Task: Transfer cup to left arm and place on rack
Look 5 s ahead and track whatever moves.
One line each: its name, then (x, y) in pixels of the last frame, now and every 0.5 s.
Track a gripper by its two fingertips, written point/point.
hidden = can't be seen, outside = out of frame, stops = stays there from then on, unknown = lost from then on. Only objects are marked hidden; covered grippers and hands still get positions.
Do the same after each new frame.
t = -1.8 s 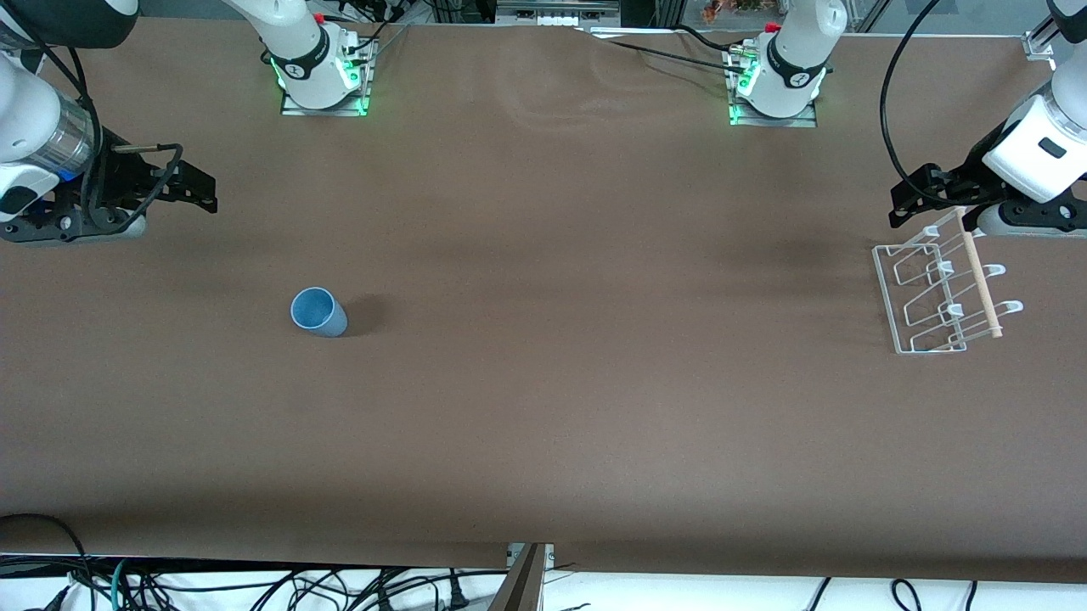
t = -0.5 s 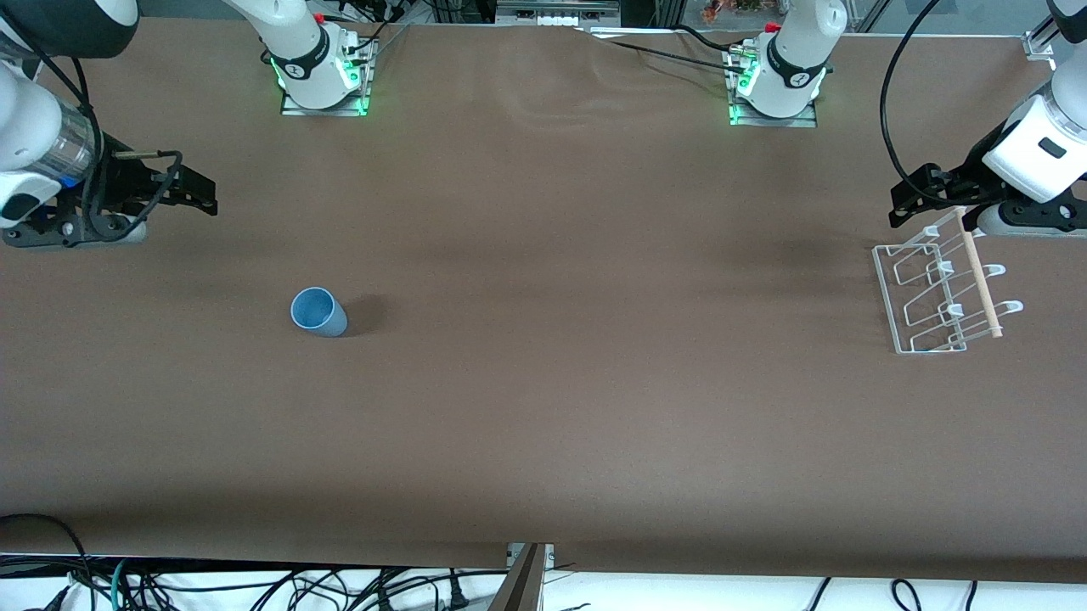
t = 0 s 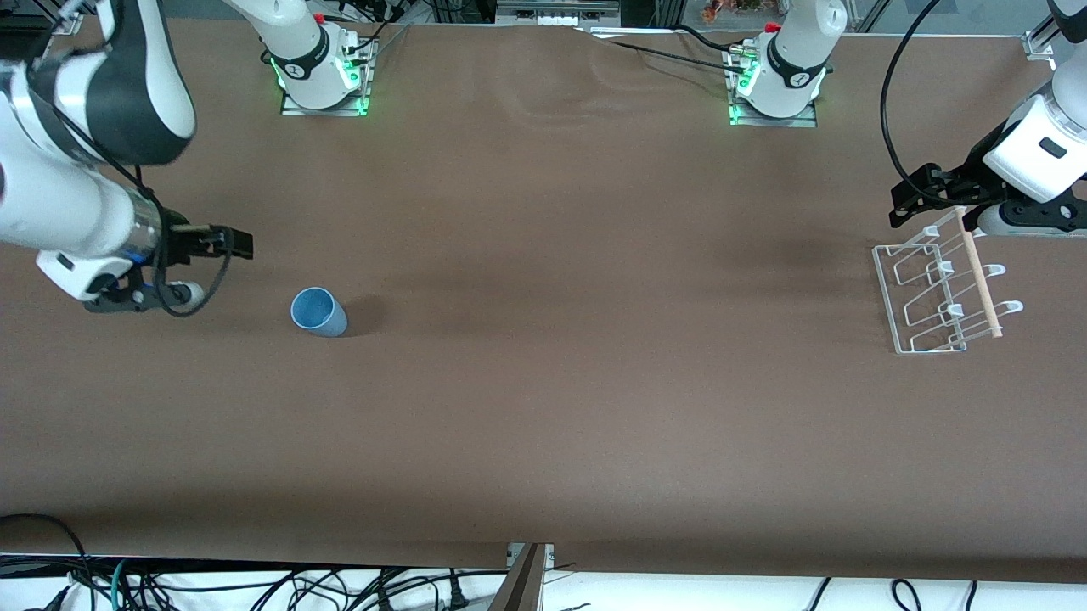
blue plastic cup: (318, 312) (318, 312) (318, 312) (319, 312) (318, 310) (335, 306) (407, 302) (497, 297) (570, 293) (633, 287) (657, 264)
robot's left gripper: (893, 221)/(960, 224) (893, 221)/(960, 224) (893, 222)/(960, 224) (892, 220)/(959, 223) (892, 220)/(959, 222) (892, 219)/(959, 222) (882, 218)/(948, 221) (798, 208)/(858, 221) (725, 223)/(771, 258) (703, 239)/(732, 295) (698, 251)/(717, 314)
robot's right gripper: (189, 257)/(247, 252) (236, 294)/(285, 286) (251, 305)/(298, 296) (262, 313)/(304, 306) (285, 310)/(294, 309) (305, 304)/(308, 304) (372, 300)/(375, 301) (465, 288)/(467, 289) (575, 283)/(578, 284) (611, 271)/(613, 273) (637, 244)/(639, 246)

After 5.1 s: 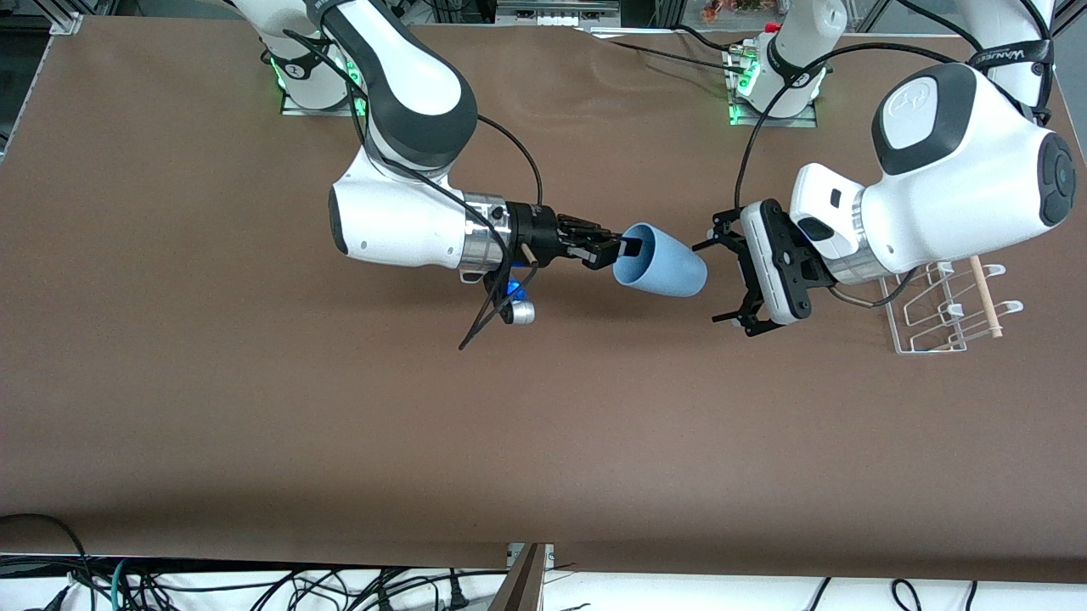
blue plastic cup: (659, 261) (662, 265) (660, 267) (660, 269) (666, 271) (712, 274) (807, 277) (903, 276) hidden hidden hidden
robot's left gripper: (696, 252)/(715, 315) (669, 240)/(679, 305) (667, 251)/(670, 311) (665, 257)/(667, 306) (668, 260)/(671, 309) (713, 261)/(715, 309) (831, 261)/(835, 307) (934, 250)/(941, 297) (984, 246)/(998, 292) (961, 237)/(999, 269) (965, 241)/(1007, 266)
robot's right gripper: (636, 246)/(638, 247) (639, 248)/(641, 250) (641, 249)/(643, 251) (639, 253)/(641, 255) (612, 251)/(632, 274) (431, 307)/(448, 340) (313, 326)/(345, 351) (242, 326)/(287, 350) (198, 281)/(248, 303) (154, 207)/(219, 218) (165, 195)/(229, 200)

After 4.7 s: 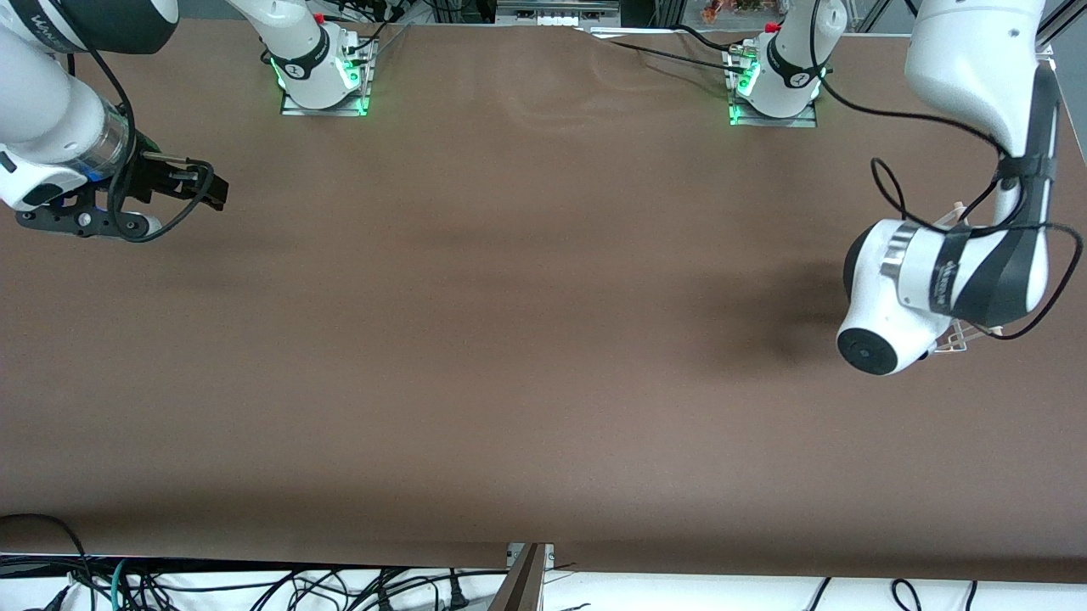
robot's left gripper: (956, 239)/(996, 268) (973, 240)/(1015, 264) (977, 255)/(1018, 281) (977, 273)/(1016, 302) (975, 272)/(1013, 301) (980, 267)/(1018, 296) (978, 267)/(1016, 296) (964, 267)/(1011, 304) (972, 267)/(1031, 299) (916, 260)/(988, 280) (851, 267)/(923, 287)

